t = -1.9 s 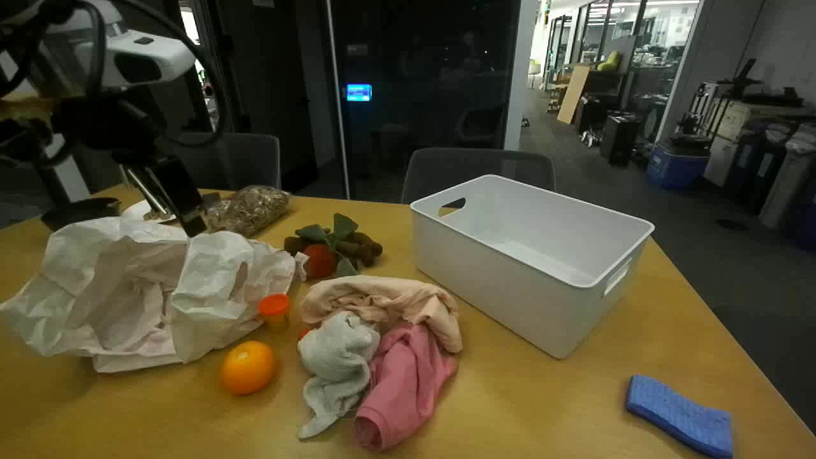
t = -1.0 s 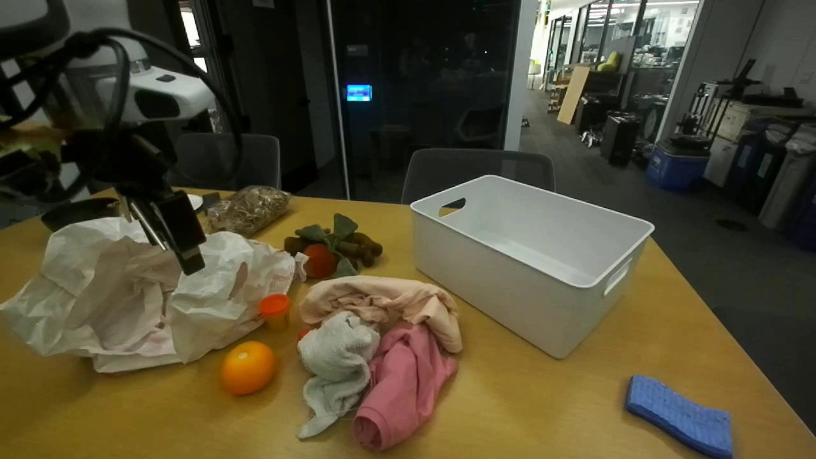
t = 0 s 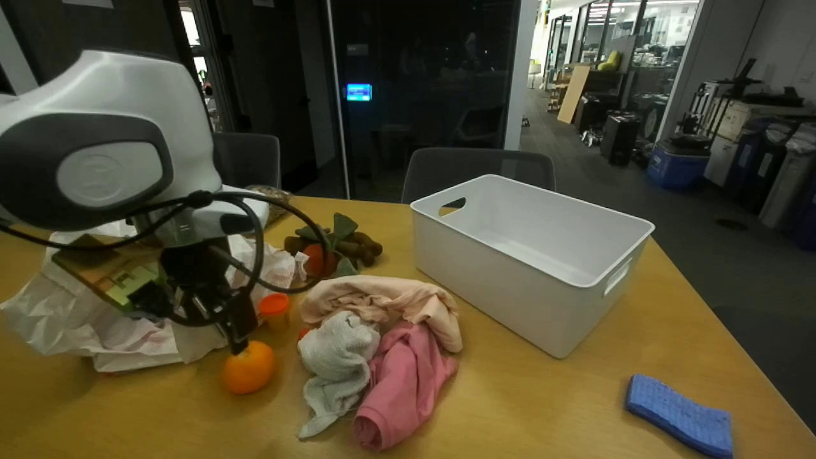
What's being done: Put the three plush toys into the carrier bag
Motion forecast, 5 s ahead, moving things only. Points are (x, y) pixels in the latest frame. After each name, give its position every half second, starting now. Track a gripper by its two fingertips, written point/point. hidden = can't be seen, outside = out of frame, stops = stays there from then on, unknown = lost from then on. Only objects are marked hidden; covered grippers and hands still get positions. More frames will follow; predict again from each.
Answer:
orange ball-shaped fruit toy: (249, 367) (249, 367) (249, 367) (245, 368) (248, 363) (261, 312) (244, 246) (161, 232) (131, 266) hidden hidden
gripper: (240, 349)/(200, 324) (244, 366)/(203, 341) (245, 386)/(205, 360) (262, 384)/(220, 359) (265, 380)/(228, 360) (281, 330)/(244, 314) (272, 251)/(233, 240) (186, 236)/(136, 224) (155, 281)/(103, 274) (176, 276)/(128, 272) (209, 265)/(162, 255)

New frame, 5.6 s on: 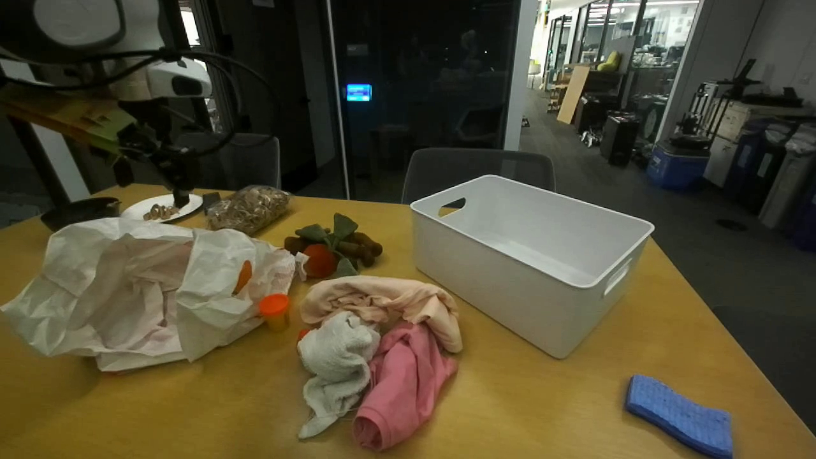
red plush radish with green leaves: (325, 251) (325, 251) (325, 251) (325, 251) (325, 251) (328, 252) (335, 252) (326, 219) (318, 185) (244, 193) (150, 215)
gripper: (184, 206)/(132, 187) (220, 190)/(173, 173) (246, 204)/(203, 191) (311, 221)/(274, 213) (330, 245)/(295, 237) (346, 263)/(316, 255) (341, 255)/(330, 252) (342, 226)/(339, 225) (318, 180)/(314, 179) (251, 170)/(245, 168) (153, 203)/(144, 201)

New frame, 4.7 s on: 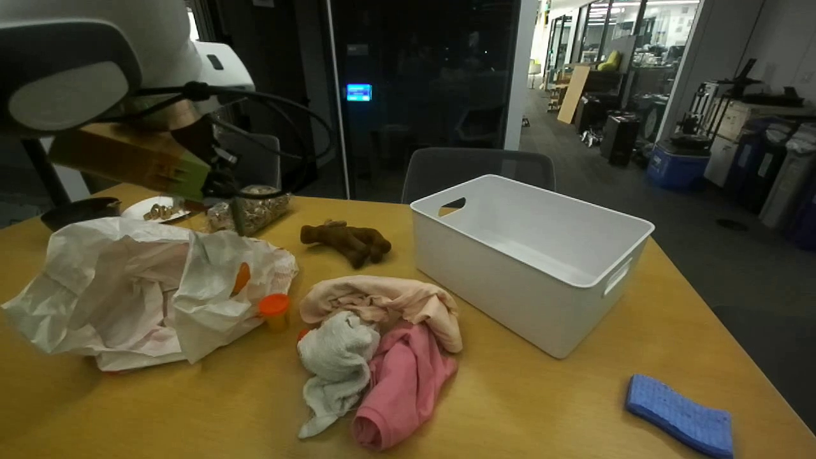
red plush radish with green leaves: (209, 196) (123, 234) (148, 266) (163, 276) (175, 282) (188, 288) stops
gripper: (208, 185)/(201, 183) (115, 223)/(105, 222) (137, 264)/(129, 264) (192, 266)/(186, 268) (213, 267)/(201, 269) (211, 219)/(168, 220) (262, 184)/(215, 180) (343, 223)/(308, 221) (346, 215)/(316, 212) (342, 226)/(314, 223) (360, 233)/(334, 231)

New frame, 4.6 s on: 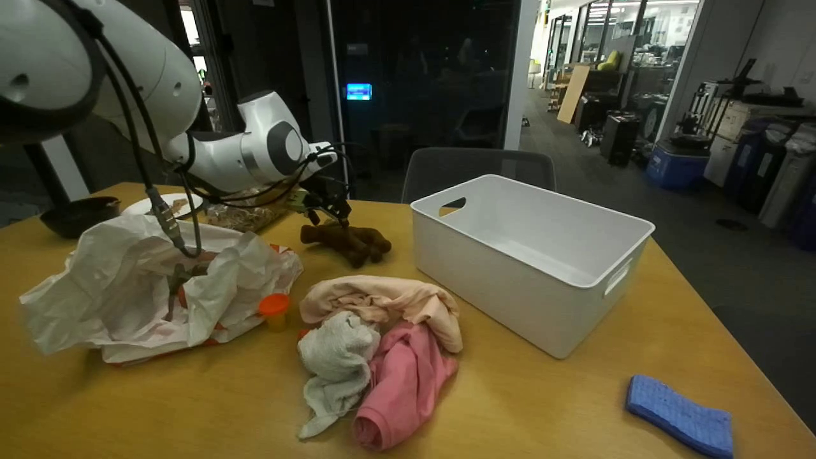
brown plush animal: (348, 242) (358, 243) (364, 243) (363, 241) (360, 232) (338, 234) stops
gripper: (346, 228)/(319, 226) (362, 234)/(337, 231) (364, 233)/(349, 231) (363, 234)/(361, 234) (361, 221)/(358, 221) (345, 188)/(343, 188) (316, 180)/(307, 176) (323, 217)/(298, 209) (347, 226)/(319, 220) (365, 234)/(337, 230) (367, 237)/(341, 234)

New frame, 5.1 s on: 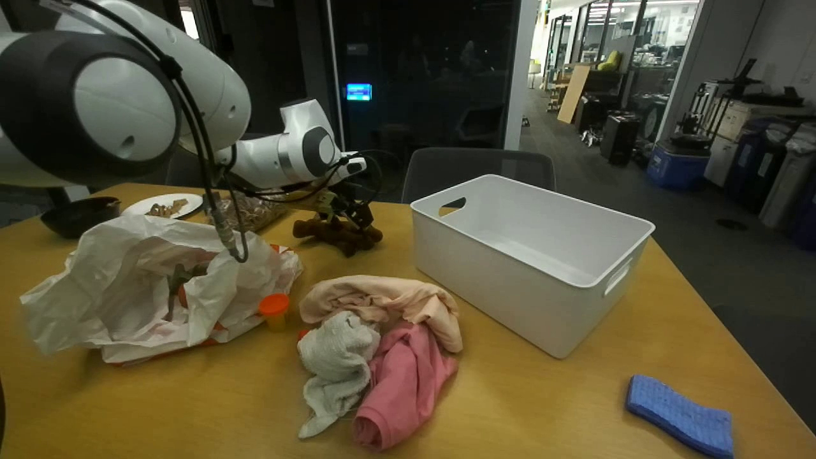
brown plush animal: (340, 233) (349, 233) (350, 233) (349, 233) (348, 231) (349, 230) (350, 230) (341, 211) (330, 190) (278, 178) (191, 196)
gripper: (367, 238)/(342, 234) (360, 237)/(351, 234) (358, 235)/(356, 235) (360, 229)/(348, 224) (353, 227)/(332, 214) (354, 237)/(337, 226) (353, 231)/(346, 227) (354, 223)/(351, 221) (333, 189)/(330, 187) (278, 172)/(274, 169) (202, 180)/(195, 176)

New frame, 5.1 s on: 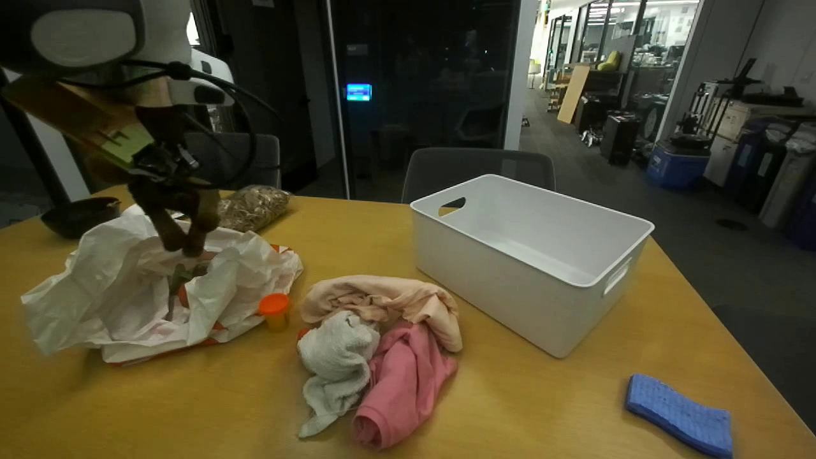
red plush radish with green leaves: (189, 288) (189, 288) (189, 288) (188, 290) (183, 287) (179, 285) (180, 289) (190, 288) (205, 283) stops
brown plush animal: (166, 203) (102, 244) (132, 263) (179, 266) (170, 259) (163, 256) (168, 265) (174, 271) stops
white plastic carrier bag: (158, 289) (158, 289) (158, 289) (160, 289) (157, 285) (154, 281) (153, 280) (163, 277) (179, 273) stops
gripper: (171, 192)/(163, 187) (103, 236)/(93, 233) (135, 261)/(126, 258) (180, 262)/(173, 259) (160, 271)/(152, 269) (160, 242)/(152, 240) (167, 258)/(159, 257) (177, 278)/(164, 276) (201, 252)/(161, 243) (222, 212)/(172, 210) (222, 198)/(175, 204)

